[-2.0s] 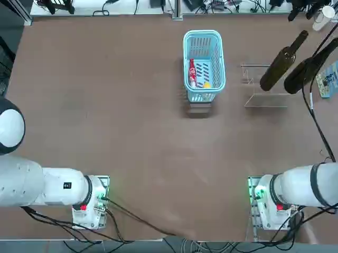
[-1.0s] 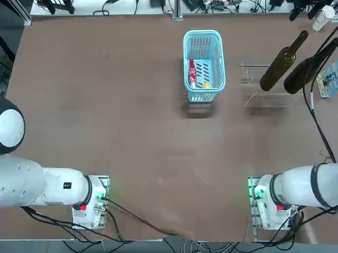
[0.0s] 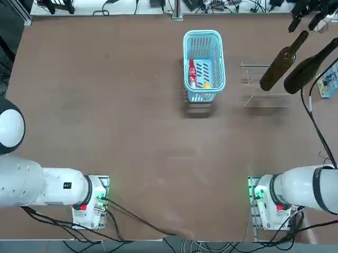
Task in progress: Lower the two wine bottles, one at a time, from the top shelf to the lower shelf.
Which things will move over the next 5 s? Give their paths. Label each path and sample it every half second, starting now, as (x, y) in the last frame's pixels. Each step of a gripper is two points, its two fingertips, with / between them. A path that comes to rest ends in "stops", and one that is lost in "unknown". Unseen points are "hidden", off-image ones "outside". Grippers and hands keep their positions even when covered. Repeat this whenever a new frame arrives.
slim olive wine bottle: (281, 64) (281, 64) (281, 64) (282, 64) (282, 63) (283, 60) (283, 46) (282, 31) (278, 29) (272, 33) (268, 40)
right gripper: (290, 31)/(310, 29) (291, 36)/(309, 34) (291, 40)/(307, 39) (292, 43)/(306, 42) (293, 43)/(304, 43) (294, 40)/(303, 40) (295, 24)/(303, 24) (294, 7)/(302, 8) (289, 7)/(296, 8) (282, 11)/(289, 12) (278, 18)/(285, 19)

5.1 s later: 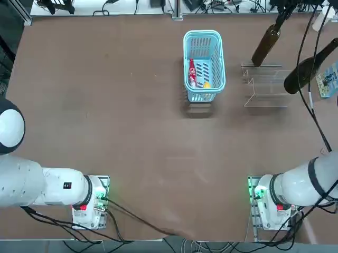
slim olive wine bottle: (267, 42) (266, 47) (265, 49) stops
right gripper: (277, 20)/(284, 21) (275, 26)/(282, 27) (274, 29)/(281, 30) (273, 31)/(282, 30) (273, 28)/(286, 25) (280, 20)/(297, 14) (296, 16)/(314, 10) (314, 21)/(333, 14) (318, 29)/(335, 23) (321, 37)/(337, 32) (322, 45)/(337, 43)

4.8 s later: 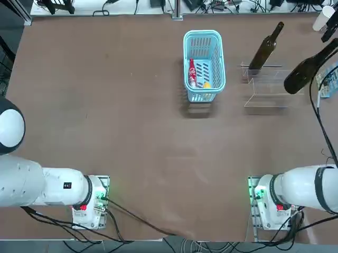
wide dark wine bottle: (307, 70) (307, 70) (307, 70) (307, 70) (306, 70) (306, 71) (306, 67) (307, 55) (304, 43) (298, 40) (292, 41)
right gripper: (323, 41)/(337, 37) (321, 48)/(337, 46) (321, 50)/(335, 49) (321, 51)/(333, 51) (322, 51)/(330, 53) (322, 51)/(330, 53) (323, 48)/(330, 50) (324, 32)/(332, 34) (321, 19)/(328, 21) (313, 17)/(321, 19) (307, 19)/(314, 20)

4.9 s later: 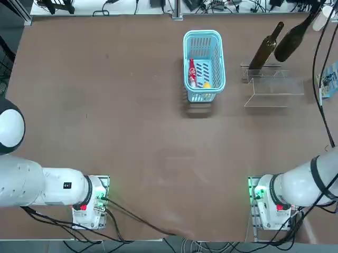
wide dark wine bottle: (293, 40) (290, 44) (287, 49) (286, 50) (286, 52) stops
right gripper: (308, 17)/(315, 19) (305, 22)/(311, 23) (302, 26)/(308, 28) (301, 28)/(307, 29) (299, 29)/(306, 31) (299, 30)/(306, 31) (298, 30)/(307, 30) (304, 18)/(316, 11) (309, 7)/(322, 2) outside outside

